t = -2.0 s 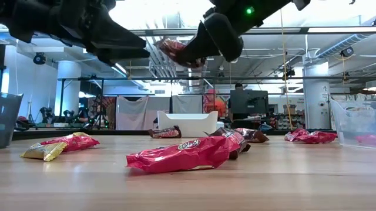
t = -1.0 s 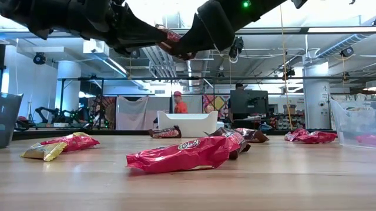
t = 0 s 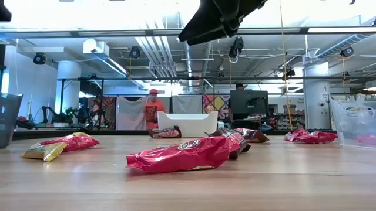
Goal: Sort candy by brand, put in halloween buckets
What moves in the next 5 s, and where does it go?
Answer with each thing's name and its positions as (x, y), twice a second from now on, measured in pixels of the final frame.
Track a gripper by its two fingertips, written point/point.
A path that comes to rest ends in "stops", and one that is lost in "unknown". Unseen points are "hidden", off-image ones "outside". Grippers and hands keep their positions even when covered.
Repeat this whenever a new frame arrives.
red KitKat bar: (181, 155) (181, 155) (181, 155) (181, 155) (181, 155) (181, 155) (183, 154) (204, 81) (338, 54) hidden hidden
robot's left gripper: outside outside outside (37, 29)/(15, 15) (50, 33)/(30, 24) (50, 43)/(29, 38) (50, 49)/(29, 45) (53, 46)/(33, 42) (53, 46)/(33, 43) (63, 41)/(45, 40) (73, 32)/(57, 27)
robot's right gripper: (181, 39)/(189, 43) (180, 36)/(187, 44) (199, 49)/(200, 62) (208, 56)/(200, 73) (198, 118)/(191, 121) (198, 162)/(194, 155) (198, 156)/(197, 156) (215, 80)/(215, 81) (344, 57)/(344, 57) outside outside

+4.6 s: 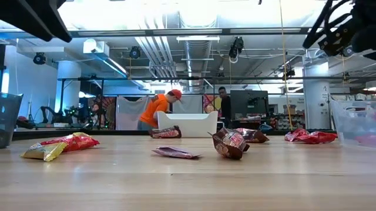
small red candy pack: (300, 134) (300, 134) (300, 134) (300, 134) (300, 134) (300, 134) (301, 135) (288, 111) hidden hidden hidden
robot's left gripper: (68, 40)/(51, 39) (70, 27)/(51, 19) outside (99, 12)/(82, 5) (102, 23)/(90, 21) (106, 25)/(95, 23) (107, 26)/(96, 24) (106, 30)/(96, 30) (107, 31)/(96, 28) (105, 33)/(94, 28) (88, 36)/(74, 21)
robot's right gripper: outside (364, 67)/(370, 69) (286, 48)/(293, 54) (281, 82)/(290, 83) (293, 113)/(303, 113) (297, 129)/(305, 130) (297, 136)/(300, 136) (287, 114)/(287, 114) (330, 68)/(330, 68) outside (323, 88)/(329, 90)

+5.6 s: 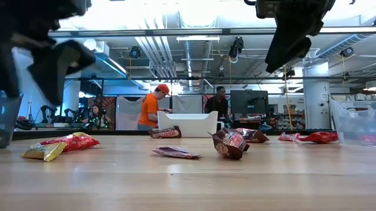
gold wrapped candy: (45, 151) (45, 151) (49, 145) (79, 105) (145, 56) (172, 77) hidden hidden hidden hidden hidden
robot's left gripper: (54, 102)/(17, 95) (61, 136)/(23, 140) (58, 161)/(40, 166) (87, 99)/(87, 99) (156, 45)/(156, 45) (176, 82)/(176, 82) (182, 95)/(182, 96) (171, 92)/(171, 91) (146, 62)/(145, 58) (108, 39)/(102, 32) (104, 32)/(98, 25)
robot's right gripper: (267, 63)/(268, 70) (265, 65)/(265, 72) (265, 65)/(265, 72) (264, 65)/(264, 71) (255, 62)/(257, 68) (250, 61)/(253, 66) (248, 60)/(252, 65) (248, 60)/(252, 65) (235, 67)/(241, 72) (239, 92)/(248, 93) (250, 131)/(259, 128)

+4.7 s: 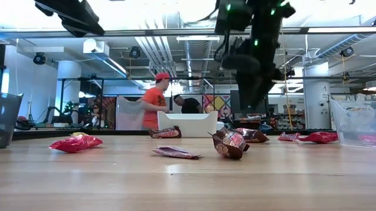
brown PayDay bar: (249, 135) (249, 135) (239, 123) (200, 77) (187, 60) (183, 55) (182, 52) hidden hidden hidden hidden
robot's left gripper: (102, 32)/(94, 24) (106, 35)/(100, 29) (111, 41)/(106, 35) (137, 39)/(130, 36) (163, 33)/(155, 31) (168, 35)/(164, 34) (157, 30)/(157, 30) outside outside outside (37, 36)/(24, 33)
robot's right gripper: (244, 110)/(253, 110) (253, 140)/(261, 136) (250, 134)/(251, 134) (205, 85)/(205, 86) (197, 74)/(197, 75) (193, 67)/(193, 69) (188, 60)/(188, 69) (187, 60)/(187, 77) (184, 66)/(185, 80) (183, 67)/(185, 81) (182, 63)/(186, 78)

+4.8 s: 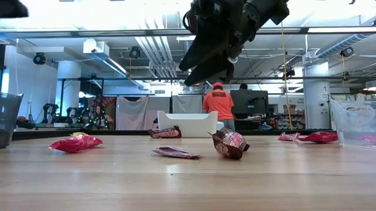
flat purple candy packet: (176, 153) (176, 153) (176, 153) (174, 151) (175, 149) (177, 106) (189, 91) hidden hidden hidden hidden
robot's left gripper: outside (63, 31)/(50, 31) (67, 47)/(57, 49) (70, 44)/(59, 46) (71, 41)/(61, 41) (72, 39)/(62, 39) (80, 40)/(72, 41) (98, 40)/(92, 41) (108, 40)/(104, 42) (116, 41)/(114, 44) (116, 41)/(113, 45)
robot's right gripper: (182, 69)/(186, 82) (181, 61)/(187, 75) (167, 119)/(173, 123) (176, 164)/(182, 159) (175, 157)/(175, 157) (173, 88)/(173, 88) (198, 97)/(198, 97) (198, 100)/(201, 101) (207, 79)/(212, 84) (257, 83)/(263, 86) (281, 125)/(288, 124)

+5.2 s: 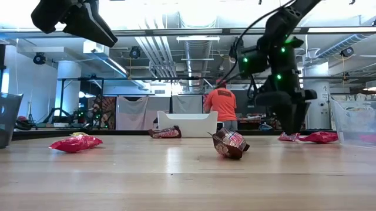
small pink candy packet: (289, 137) (289, 137) (266, 128) hidden hidden hidden hidden hidden hidden hidden hidden
robot's left gripper: (116, 41)/(113, 45) (117, 40)/(114, 43) (117, 39)/(115, 42) (117, 39)/(116, 42) (117, 39)/(116, 42) (108, 48)/(102, 47) (91, 72)/(79, 70) (105, 63)/(102, 53) (91, 91)/(97, 89) (65, 120)/(78, 123) (72, 134)/(87, 136)
robot's right gripper: (289, 135)/(296, 132) (283, 142)/(286, 141) (268, 132)/(269, 132) (198, 92)/(199, 93) (193, 80)/(194, 81) (189, 97)/(192, 98) (186, 84)/(192, 86) (213, 51)/(218, 54) (219, 28)/(223, 32) stops

